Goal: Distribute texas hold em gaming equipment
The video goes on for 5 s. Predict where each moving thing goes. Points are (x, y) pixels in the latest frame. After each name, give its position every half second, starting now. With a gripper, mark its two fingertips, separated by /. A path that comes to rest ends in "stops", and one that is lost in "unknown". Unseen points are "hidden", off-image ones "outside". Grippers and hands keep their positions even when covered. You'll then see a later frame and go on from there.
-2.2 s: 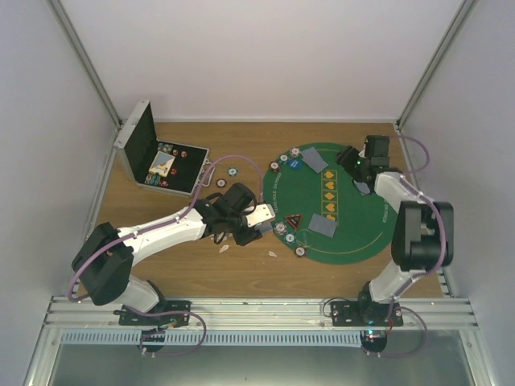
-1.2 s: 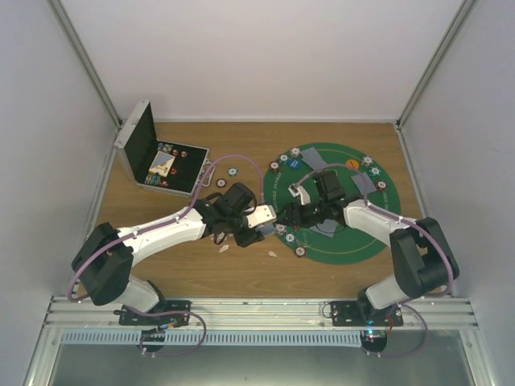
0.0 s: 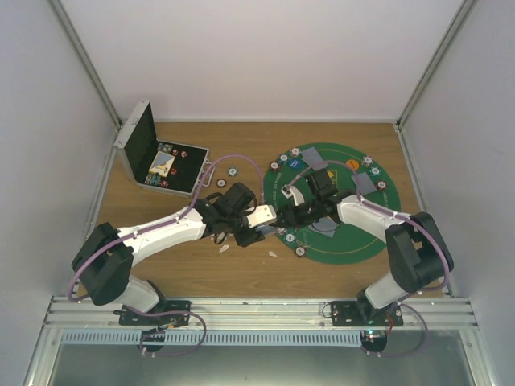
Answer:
blue-backed playing card: (266, 228) (268, 227) (270, 227) (289, 214) (346, 191) (361, 188) (372, 186) (371, 188) stops
robot's right gripper: (270, 223)/(278, 223) (272, 223)/(277, 223) (275, 223)/(276, 223) (298, 212)/(298, 212) (355, 194)/(355, 194) (378, 196)/(378, 196) (379, 189)/(379, 189) (377, 193)/(377, 193) (375, 192)/(379, 202) (370, 179)/(382, 196) (281, 208)/(293, 210)

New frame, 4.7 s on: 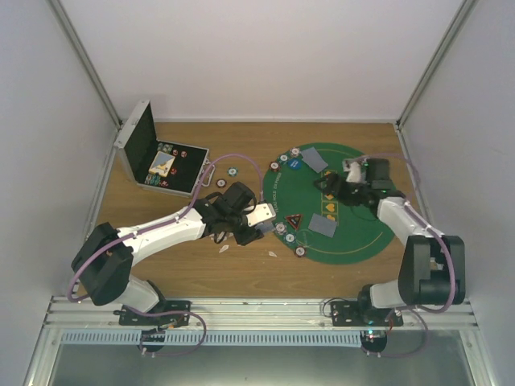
blue-backed playing card: (263, 226) (263, 226) (263, 226) (264, 226) (266, 225) (282, 223) (299, 221) (315, 220) (329, 225) (333, 229) (333, 231)
robot's right gripper: (314, 183)/(328, 191) (273, 218)/(284, 219) (266, 220)/(275, 220) (268, 223)/(276, 222) (272, 220)/(279, 220) (273, 222)/(274, 222) (284, 217)/(284, 217) (323, 217)/(323, 217) (340, 222)/(340, 222) (341, 231)/(342, 232) (343, 219)/(357, 233)

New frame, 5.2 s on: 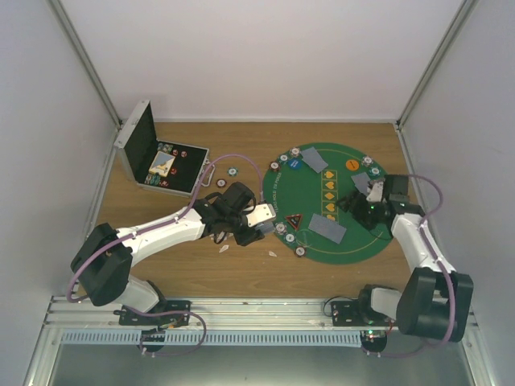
picture playing card: (263, 227) (263, 227) (264, 227) (265, 226) (269, 225) (285, 216) (301, 208) (324, 191) hidden (340, 177) (337, 177)
robot's right gripper: (336, 203)/(351, 215) (274, 217)/(284, 219) (265, 222)/(274, 222) (268, 223)/(276, 223) (271, 222)/(278, 221) (275, 219)/(275, 219) (298, 208)/(298, 208) (339, 176)/(339, 176) (353, 164)/(354, 164) (339, 168)/(339, 168) (328, 175)/(328, 175)

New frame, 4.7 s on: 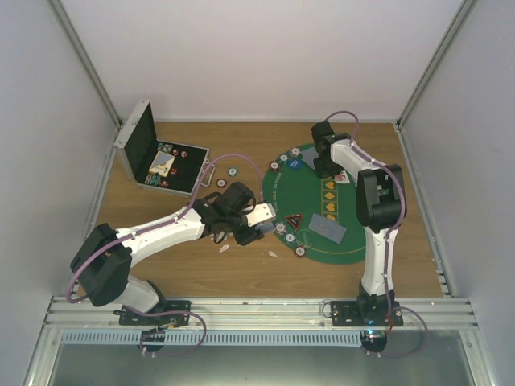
red-suit playing card: (263, 226) (263, 226) (263, 226) (263, 226) (263, 226) (263, 226) (263, 226) (265, 227) (266, 227) (268, 227) (276, 224)
robot's right gripper: (332, 173)/(332, 173) (326, 173)/(326, 173) (320, 174)/(326, 174) (308, 180)/(324, 181) (273, 209)/(286, 209) (267, 217)/(278, 217) (266, 225)/(276, 224) (269, 224)/(279, 222) (272, 224)/(277, 223) (274, 225)/(276, 225) (279, 224)/(279, 224)

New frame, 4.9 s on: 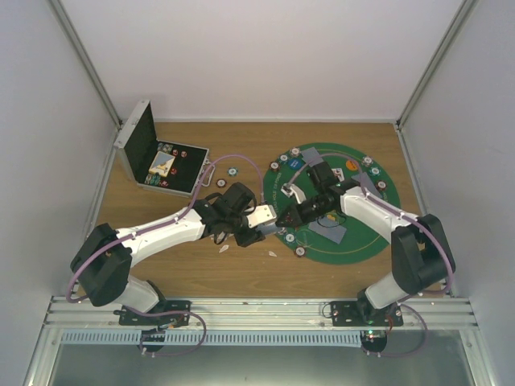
red-suit playing card: (270, 227) (317, 202) hidden hidden (343, 184) (339, 184) (335, 183) hidden (332, 183) stops
robot's right gripper: (277, 225)/(277, 225) (315, 211)/(315, 211) (354, 182)/(355, 182) (355, 177)/(355, 177) (340, 183)/(340, 183) (330, 183)/(330, 183) (319, 181)/(327, 181) (301, 183)/(317, 185) (274, 214)/(286, 214) (264, 220)/(275, 219) (267, 223)/(277, 222)

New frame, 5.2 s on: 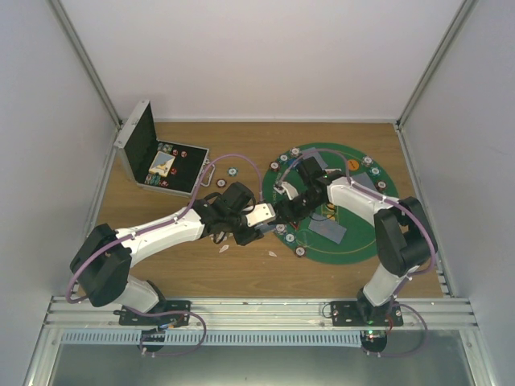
black-suit playing card: (264, 226) (265, 227) (266, 227) (275, 223) (288, 214) hidden hidden (344, 189) (340, 189) (336, 189) (335, 189)
robot's right gripper: (269, 222)/(278, 221) (271, 222)/(279, 221) (273, 225)/(274, 225) (276, 224)/(276, 224) (284, 219)/(284, 219) (329, 189)/(329, 189) (360, 191)/(360, 191) (347, 188)/(347, 188) (331, 184)/(331, 184) (323, 188)/(327, 187) (312, 183)/(331, 181)

